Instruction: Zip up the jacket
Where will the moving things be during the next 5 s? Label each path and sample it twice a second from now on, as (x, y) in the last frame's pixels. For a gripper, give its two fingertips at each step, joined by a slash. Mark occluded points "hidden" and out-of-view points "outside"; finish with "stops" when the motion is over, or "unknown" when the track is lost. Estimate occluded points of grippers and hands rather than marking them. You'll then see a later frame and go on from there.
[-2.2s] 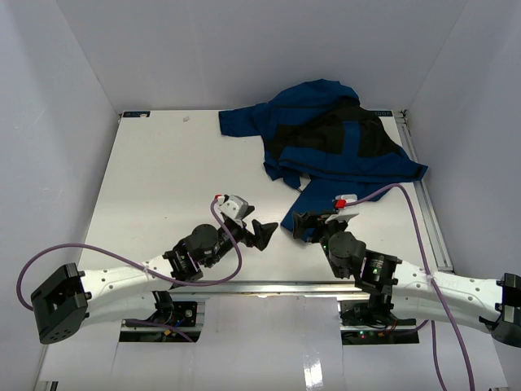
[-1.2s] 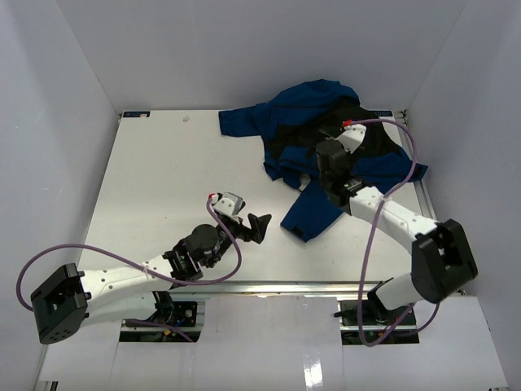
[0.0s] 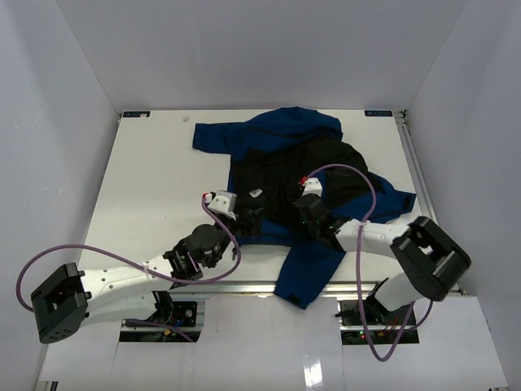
blue jacket with black lining: (303, 190) (300, 193) (300, 194) (296, 197) (290, 203) (284, 207) (282, 209) (282, 209) (282, 202) (282, 192) (282, 190)
robot's left gripper: (237, 199)/(263, 208) (225, 175)/(249, 174) (234, 145)/(253, 147) (247, 154)/(251, 155) (223, 175)/(223, 175) (203, 195)/(203, 195) (190, 182)/(209, 176) (245, 195)/(263, 199) (256, 221)/(274, 229) (267, 227)/(283, 239) (280, 241)/(293, 256)
robot's right gripper: (289, 218)/(301, 217) (307, 204)/(328, 206) (331, 199)/(354, 208) (338, 201)/(361, 210) (326, 205)/(349, 212) (325, 200)/(347, 208) (350, 200)/(371, 214) (343, 201)/(364, 214) (336, 174)/(358, 182) (331, 160)/(349, 165) (337, 179)/(359, 186)

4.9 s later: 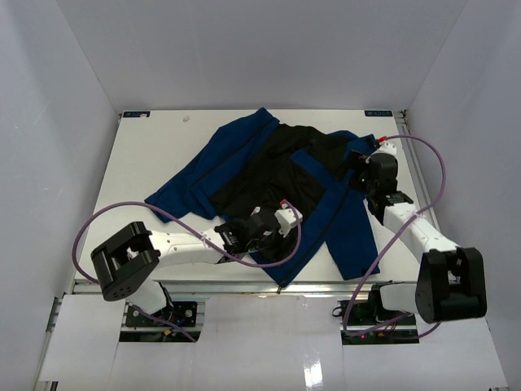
robot's left gripper: (278, 239)/(291, 253) (293, 250)/(304, 266) (291, 251)/(303, 268) (292, 253)/(303, 271) (297, 249)/(297, 249) (298, 215)/(298, 215) (295, 213)/(295, 213) (296, 212)/(296, 212) (291, 216)/(295, 218) (273, 202)/(285, 207) (273, 204)/(286, 213)
robot's right gripper: (337, 170)/(359, 178) (336, 190)/(357, 196) (336, 191)/(357, 198) (337, 193)/(359, 200) (332, 197)/(351, 201) (314, 214)/(324, 209) (292, 231)/(297, 224) (289, 227)/(293, 223) (289, 224)/(289, 224) (286, 215)/(286, 215) (283, 210)/(283, 210)

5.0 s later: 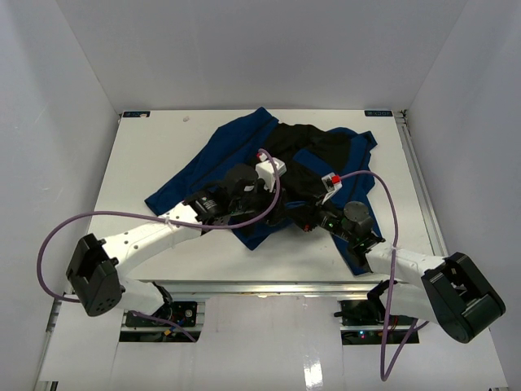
robot's left gripper: (274, 205)/(287, 214) (274, 213)/(285, 221) (283, 223)/(286, 226) (286, 227)/(288, 229) (284, 233)/(290, 238) (284, 235)/(286, 238) (285, 237)/(287, 239) (286, 234)/(287, 236) (274, 235)/(276, 237) (270, 238)/(272, 239) (263, 248)/(265, 249)
robot's right gripper: (283, 210)/(283, 210) (282, 211)/(282, 211) (283, 219)/(288, 216) (285, 224)/(290, 220) (282, 230)/(284, 230) (281, 231)/(283, 229) (282, 232)/(286, 229) (283, 229)/(286, 226) (300, 212)/(306, 211) (313, 198)/(322, 201) (280, 162)/(290, 161)

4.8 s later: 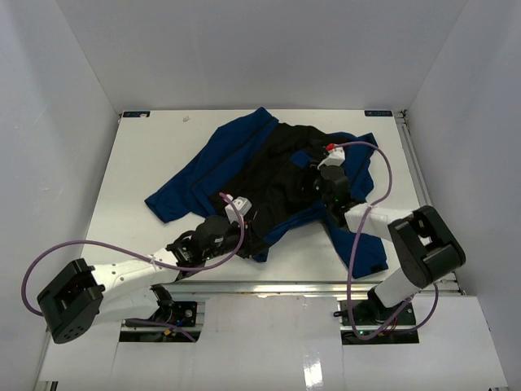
robot's left gripper: (266, 243)/(269, 243) (263, 252)/(265, 253) (262, 246)/(273, 249) (277, 222)/(289, 229) (299, 238)/(312, 249) (304, 242)/(318, 256) (304, 233)/(304, 233) (298, 203)/(298, 203) stops
robot's right gripper: (296, 173)/(306, 174) (279, 169)/(291, 168) (301, 217)/(310, 217) (301, 214)/(310, 214) (339, 196)/(353, 203) (350, 195)/(365, 204) (345, 196)/(358, 202) (312, 218)/(320, 212) (286, 237)/(291, 228) (282, 236)/(286, 226) (275, 234)/(281, 225)

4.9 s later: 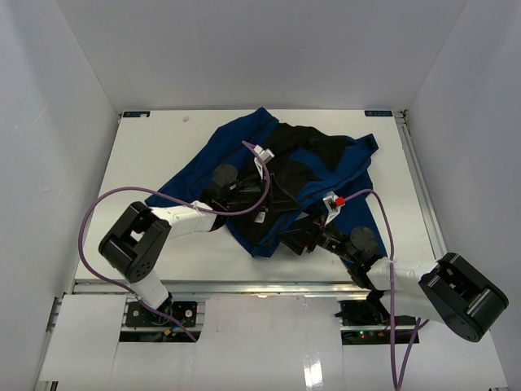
robot's left gripper: (300, 205)/(301, 206) (295, 207)/(297, 211) (271, 191)/(279, 197) (272, 209)/(281, 219) (277, 220)/(277, 220) (282, 217)/(282, 217) (287, 218)/(287, 218) (286, 219)/(286, 219) stops
robot's right gripper: (276, 234)/(281, 225) (278, 230)/(278, 230) (280, 219)/(280, 219) (281, 223)/(281, 223) (281, 225)/(283, 223) (286, 233)/(292, 224) (288, 228)/(294, 217) (285, 230)/(290, 218) (279, 234)/(285, 224) stops

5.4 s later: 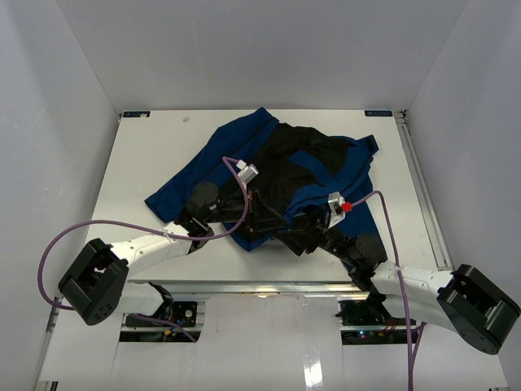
robot's left gripper: (288, 223)/(288, 223) (288, 224)/(288, 224) (280, 205)/(286, 212) (214, 176)/(229, 174) (187, 186)/(198, 182) (187, 196)/(198, 192) (204, 194)/(204, 194) (249, 241)/(254, 243) (249, 226)/(262, 230) (250, 233)/(263, 237) (249, 222)/(263, 226)
robot's right gripper: (275, 232)/(279, 221) (276, 228)/(276, 228) (276, 234)/(276, 234) (283, 229)/(283, 229) (290, 226)/(290, 226) (290, 226)/(290, 226) (288, 226)/(288, 226) (290, 229)/(290, 229) (297, 227)/(297, 227) (295, 240)/(295, 240) (294, 248)/(294, 248)

